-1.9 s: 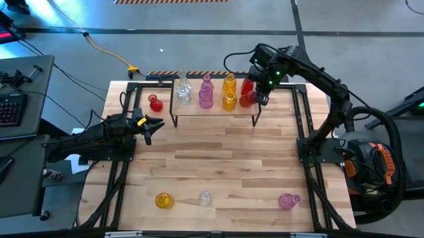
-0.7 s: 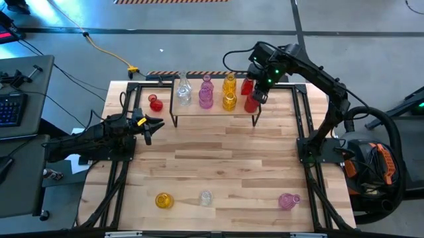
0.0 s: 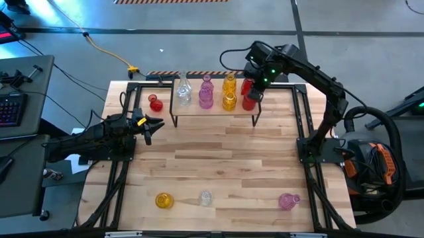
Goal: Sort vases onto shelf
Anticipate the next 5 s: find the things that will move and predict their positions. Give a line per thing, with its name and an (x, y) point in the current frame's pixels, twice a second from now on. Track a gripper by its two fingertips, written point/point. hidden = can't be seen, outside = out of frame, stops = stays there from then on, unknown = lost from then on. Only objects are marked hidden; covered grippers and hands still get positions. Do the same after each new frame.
robot's right gripper: (251, 91)/(252, 89) (250, 91)/(252, 88) (250, 90)/(252, 87) (254, 87)/(256, 83) (255, 99)/(257, 95) (274, 128)/(275, 124) (255, 147)/(257, 144) (240, 162)/(242, 159) (256, 169)/(259, 165) (280, 176)/(283, 174) (297, 188)/(301, 186)

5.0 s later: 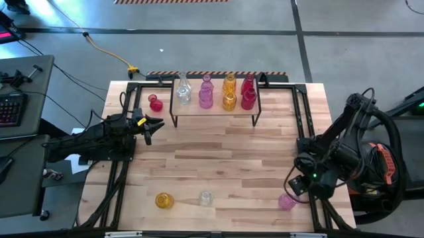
round pink glass vase: (288, 201) (288, 201) (288, 201) (287, 201) (287, 202) (289, 195) (293, 183) (282, 176) (269, 169) (258, 164) (254, 164)
robot's right gripper: (297, 188)/(301, 186) (300, 196)/(304, 194) (301, 199)/(305, 197) (299, 200)/(303, 198) (296, 199)/(300, 197) (297, 196)/(297, 196) (295, 181)/(295, 181) (289, 175)/(289, 175) (272, 168)/(272, 168) (264, 162)/(264, 162) (262, 160)/(262, 160)

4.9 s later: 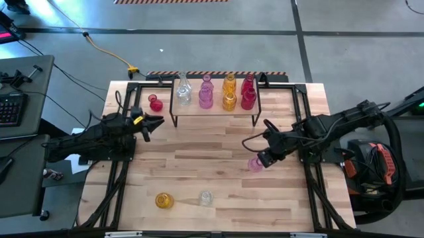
round pink glass vase: (256, 164) (245, 164) (233, 164) (221, 165) (220, 163) stops
robot's left gripper: (164, 118)/(165, 120) (163, 114)/(162, 118) (173, 119)/(169, 126) (186, 126)/(182, 134) (200, 138)/(197, 148) (214, 145)/(211, 155) (223, 151)/(221, 162) (224, 152)/(222, 159) stops
robot's right gripper: (262, 161)/(262, 161) (255, 158)/(255, 158) (242, 162)/(242, 162) (229, 158)/(229, 158) (226, 150)/(226, 150) (224, 154)/(224, 154) (223, 153)/(223, 153) (223, 153)/(223, 153) (222, 152)/(222, 152) stops

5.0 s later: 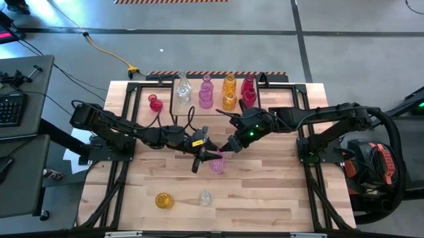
round pink glass vase: (217, 163) (214, 151) (210, 138) (206, 128) (203, 118) (204, 116) (205, 115) (206, 114) stops
robot's left gripper: (224, 152)/(223, 157) (224, 147)/(224, 151) (216, 128)/(217, 132) (206, 110)/(208, 114) (204, 106)/(206, 109) (206, 106)/(208, 110) (206, 105)/(208, 109) stops
robot's right gripper: (221, 150)/(223, 149) (235, 140)/(235, 137) (266, 124)/(265, 120) (277, 129)/(275, 123) (290, 130)/(287, 125) (293, 134)/(290, 128) (295, 132)/(293, 126) (280, 137)/(278, 132) (270, 139)/(269, 135) stops

